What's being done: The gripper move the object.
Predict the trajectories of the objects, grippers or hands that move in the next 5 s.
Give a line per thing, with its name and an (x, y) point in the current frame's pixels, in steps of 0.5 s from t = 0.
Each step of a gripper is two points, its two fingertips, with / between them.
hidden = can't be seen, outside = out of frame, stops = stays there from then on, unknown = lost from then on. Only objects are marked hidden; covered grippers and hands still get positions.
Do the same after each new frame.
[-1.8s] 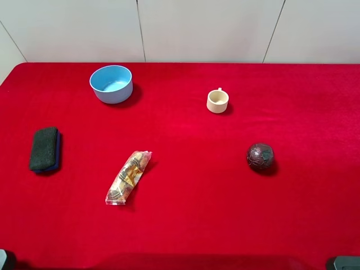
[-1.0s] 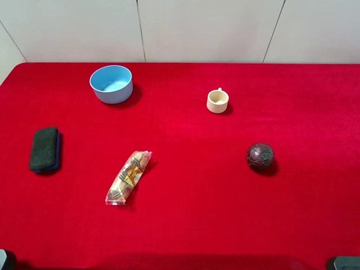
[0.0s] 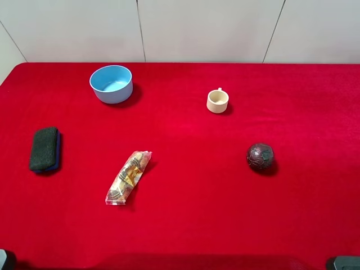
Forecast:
black robot gripper: outside outside outside (0, 114)/(17, 112) (0, 124)/(31, 122) (3, 135)/(48, 133) (14, 143)/(61, 141) (23, 150)/(68, 149) (30, 153)/(71, 151) (36, 153)/(68, 151) (37, 151)/(67, 149)

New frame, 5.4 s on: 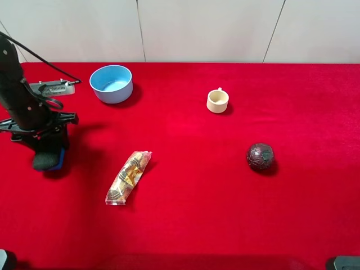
black and blue board eraser: (49, 148) (43, 138) (46, 124) (65, 115) (91, 112) (117, 109) (159, 117) (187, 127) (203, 139) (210, 149) (217, 158)
black robot gripper: (36, 150)/(67, 148) (28, 140)/(61, 138) (30, 126)/(64, 125) (49, 116)/(84, 117) (74, 112)/(109, 115) (100, 108)/(135, 113) (142, 113)/(174, 121) (170, 122)/(201, 132) (189, 132)/(217, 143) (196, 142)/(223, 152) (204, 152)/(228, 161)

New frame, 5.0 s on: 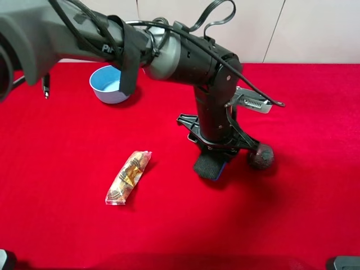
black robot gripper: (204, 153)/(229, 162) (203, 154)/(229, 163) (200, 151)/(231, 163) (196, 145)/(235, 162) (198, 127)/(242, 148) (202, 106)/(251, 131) (195, 75)/(248, 104) (165, 43)/(220, 79) (80, 26)/(150, 67) (11, 31)/(100, 71) outside

